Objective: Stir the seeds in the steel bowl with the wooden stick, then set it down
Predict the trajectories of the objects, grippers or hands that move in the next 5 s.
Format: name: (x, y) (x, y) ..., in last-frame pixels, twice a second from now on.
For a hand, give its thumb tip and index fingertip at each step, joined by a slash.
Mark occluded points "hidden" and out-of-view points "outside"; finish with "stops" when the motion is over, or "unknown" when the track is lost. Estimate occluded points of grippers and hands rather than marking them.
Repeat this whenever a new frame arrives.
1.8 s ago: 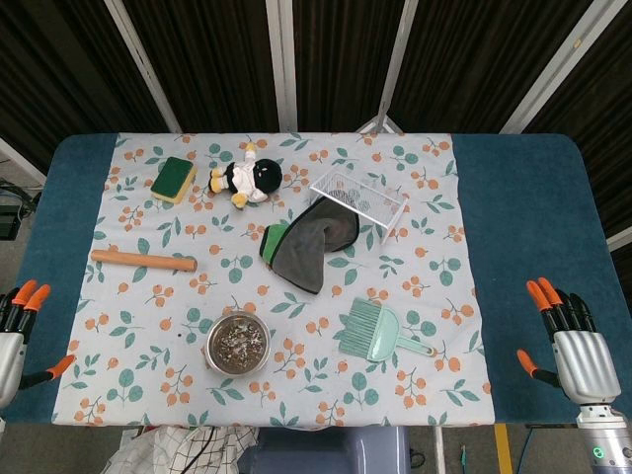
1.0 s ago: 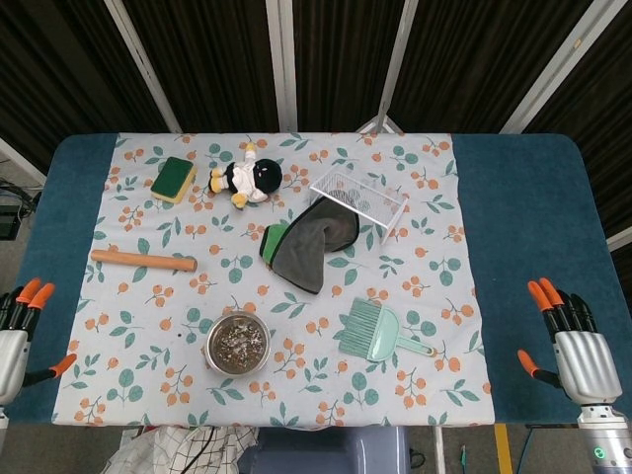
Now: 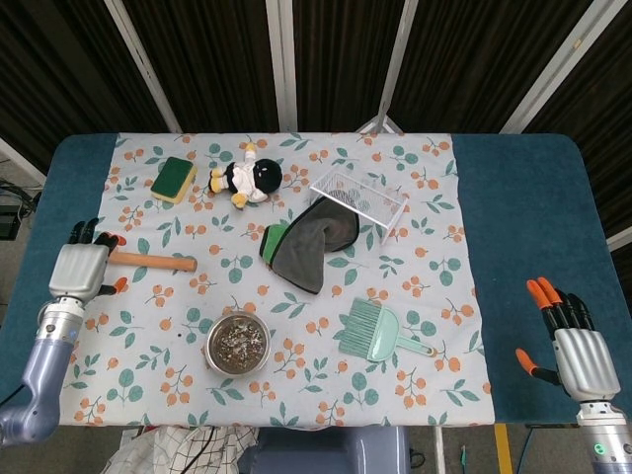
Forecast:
wooden stick: (143, 260) (143, 260) (143, 260) (143, 260) (141, 271) (144, 281) (159, 277) (164, 271) (169, 271) (192, 281) (223, 303)
left robot hand: (125, 279)/(117, 240) (149, 276)/(148, 238) (166, 275)/(167, 244) (178, 274)/(178, 249) (182, 275)/(182, 253) (186, 271)/(183, 251) (192, 261)/(185, 239) (184, 253)/(172, 230) (181, 252)/(168, 234) (199, 264)/(190, 249) (230, 292)/(223, 276)

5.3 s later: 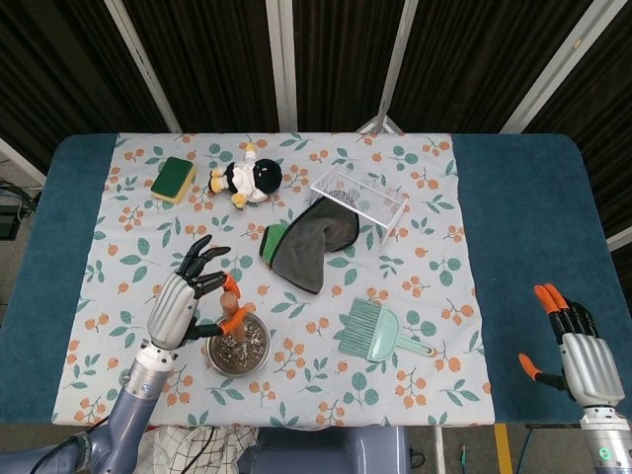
wooden stick: (234, 317) (237, 326) (234, 332) (237, 332) (241, 328) (238, 331) (236, 331) (230, 314) (194, 294) (148, 276) (103, 269)
left robot hand: (244, 310)/(237, 294) (249, 321)/(243, 307) (247, 328)/(242, 314) (251, 328)/(245, 313) (256, 324)/(250, 309) (253, 326)/(247, 312) (250, 327)/(244, 314) (245, 310)/(237, 297) (203, 288)/(196, 277) (149, 269)/(142, 260) (103, 248)/(99, 242)

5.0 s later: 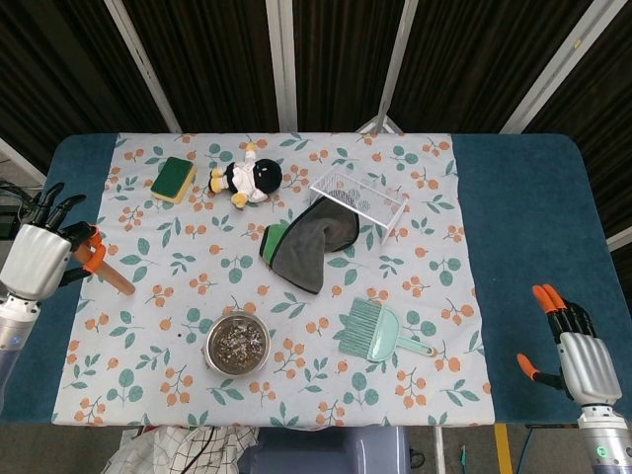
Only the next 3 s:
wooden stick: (103, 269) (112, 267) (131, 274) (148, 271) (174, 265) (207, 274) (207, 274)
left robot hand: (103, 248)/(99, 242) (113, 247)/(108, 241) (134, 256)/(131, 247) (164, 258)/(171, 226) (180, 257)/(182, 199) (165, 271)/(160, 207) (121, 318)/(99, 248)

